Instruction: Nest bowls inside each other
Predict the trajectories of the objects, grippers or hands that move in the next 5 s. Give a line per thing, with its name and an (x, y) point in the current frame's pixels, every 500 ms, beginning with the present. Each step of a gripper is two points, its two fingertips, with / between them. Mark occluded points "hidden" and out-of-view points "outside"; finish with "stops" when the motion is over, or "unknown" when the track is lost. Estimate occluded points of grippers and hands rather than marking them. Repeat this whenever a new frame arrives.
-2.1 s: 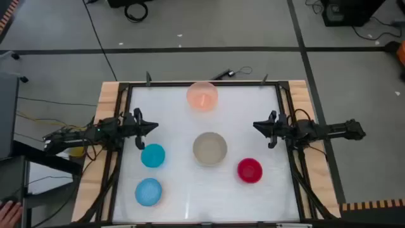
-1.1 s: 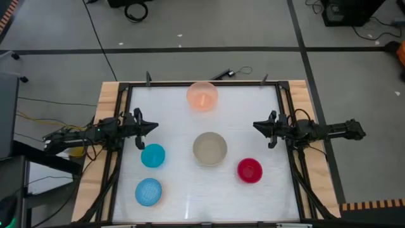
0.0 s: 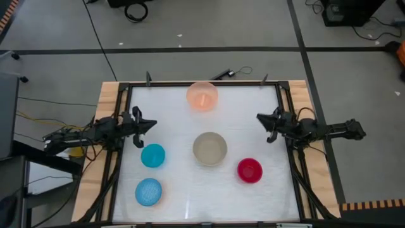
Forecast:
beige bowl: (210, 149) (210, 149) (210, 149) (210, 149) (208, 124) (205, 98) (203, 84) (201, 88) (200, 94) (201, 101) (201, 101)
robot's left gripper: (156, 122)/(157, 122) (154, 112)/(154, 112) (159, 116)/(161, 118) (161, 119)/(163, 122) stops
robot's right gripper: (257, 114)/(258, 113) (246, 116)/(247, 115) (225, 103)/(230, 98) (214, 131)/(216, 125) (213, 132)/(213, 131) (200, 85)/(200, 85) (215, 78)/(215, 78) (207, 80)/(207, 80) (211, 87)/(212, 86) (207, 90)/(211, 88) (208, 90)/(212, 87)

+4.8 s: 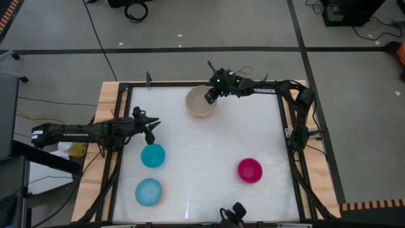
teal bowl: (153, 156) (153, 156) (153, 156) (153, 156) (153, 156) (153, 156) (153, 156) (153, 156) (153, 156) (153, 156) (167, 150)
robot's left gripper: (159, 119)/(161, 122) (159, 119)/(160, 122) (159, 122)/(160, 125) (158, 143)/(159, 146) (161, 147)/(161, 150) (159, 172)/(158, 175) (142, 185)/(144, 191) (144, 171)/(146, 179) (145, 143)/(148, 148) (149, 143)/(151, 148) (169, 136)/(169, 136)
robot's right gripper: (208, 92)/(213, 89) (211, 96)/(215, 92) (207, 101)/(211, 97) (213, 124)/(215, 118) (243, 151)/(247, 145) (241, 150)/(245, 144) (227, 148)/(230, 142) (228, 147)/(231, 141) (229, 146)/(231, 140) (229, 146)/(232, 140) (203, 141)/(206, 136)

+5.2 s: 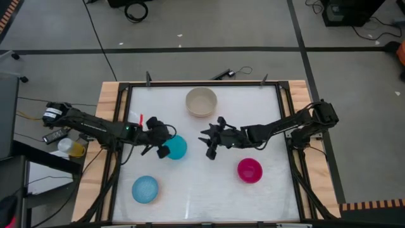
teal bowl: (175, 147) (181, 138) (188, 129) (194, 122) (198, 114) (203, 96) (201, 105) stops
light blue patterned bowl: (145, 189) (145, 189) (145, 189) (145, 189) (145, 189) (145, 189) (145, 189) (145, 189) (145, 189) (153, 179) (176, 139)
robot's left gripper: (172, 136)/(172, 136) (178, 125)/(178, 125) (183, 118)/(183, 118) (186, 113)/(186, 113) (188, 112)/(189, 114) (179, 113)/(183, 120) (171, 123)/(174, 130) (152, 163)/(153, 169) (144, 175)/(144, 182) (153, 172)/(153, 172) (186, 110)/(186, 111)
robot's right gripper: (199, 138)/(201, 133) (192, 131)/(194, 125) (194, 125)/(196, 119) (198, 116)/(202, 109) (203, 108)/(203, 107) (208, 92)/(208, 92) (203, 97)/(206, 94) (207, 104)/(211, 98) (218, 116)/(222, 110) (226, 117)/(229, 112) (236, 124)/(238, 121)

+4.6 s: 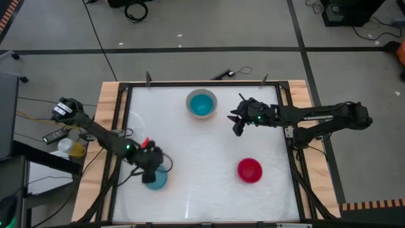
translucent peach bowl: (201, 105) (201, 105) (201, 105) (201, 105) (201, 105) (201, 105) (202, 107) (202, 107) (204, 108) (211, 110) (210, 111)
beige bowl: (201, 103) (201, 103) (201, 103) (201, 103) (201, 103) (201, 104) (202, 105) (202, 106) (204, 107) (210, 109) (210, 109)
teal bowl: (201, 104) (201, 104) (201, 104) (201, 104) (201, 104) (201, 105) (202, 107) (202, 107) (204, 108) (210, 110) (210, 111)
light blue patterned bowl: (154, 177) (182, 129) (200, 101) (202, 102) (201, 102) (201, 102) (201, 104) (202, 105) (204, 106) (211, 109) (210, 110)
robot's left gripper: (160, 165)/(160, 166) (188, 98)/(189, 99) (201, 92)/(201, 93) (197, 90)/(198, 91) (196, 88)/(199, 94) (197, 82)/(200, 86) (198, 85)/(201, 89) (206, 96)/(208, 101) (209, 104)/(211, 109) (209, 106)/(211, 112) (198, 102)/(200, 108)
robot's right gripper: (228, 117)/(231, 112) (236, 128)/(238, 124) (240, 134)/(243, 131) (240, 135)/(243, 132) (241, 138)/(243, 134) (241, 137)/(244, 134) (241, 138)/(244, 135) (249, 156)/(251, 152) (251, 158)/(252, 154) (251, 160)/(252, 156) (248, 164)/(249, 160)

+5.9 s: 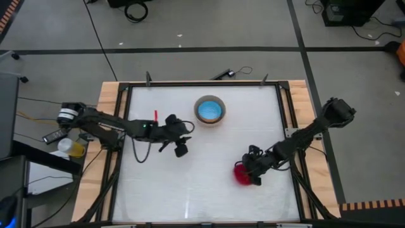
crimson bowl: (245, 174) (228, 153) (211, 133) (206, 119) (208, 113) stops
robot's left gripper: (189, 131)/(191, 137) (189, 138)/(190, 143) (185, 142)/(186, 148) (177, 136)/(179, 142) (177, 135)/(179, 141) (177, 135)/(179, 141) (176, 136)/(177, 142) (172, 127)/(173, 134) (157, 116)/(158, 123) (159, 125)/(159, 125) (160, 124)/(160, 124)
robot's right gripper: (243, 173)/(243, 166) (227, 161)/(227, 160) (213, 127)/(214, 127) (214, 99)/(215, 99) (213, 106)/(215, 104) (219, 115)/(222, 112) (219, 111)/(221, 107) (220, 132)/(220, 131) (244, 132)/(244, 132) (253, 128)/(253, 128) (253, 133)/(253, 133)

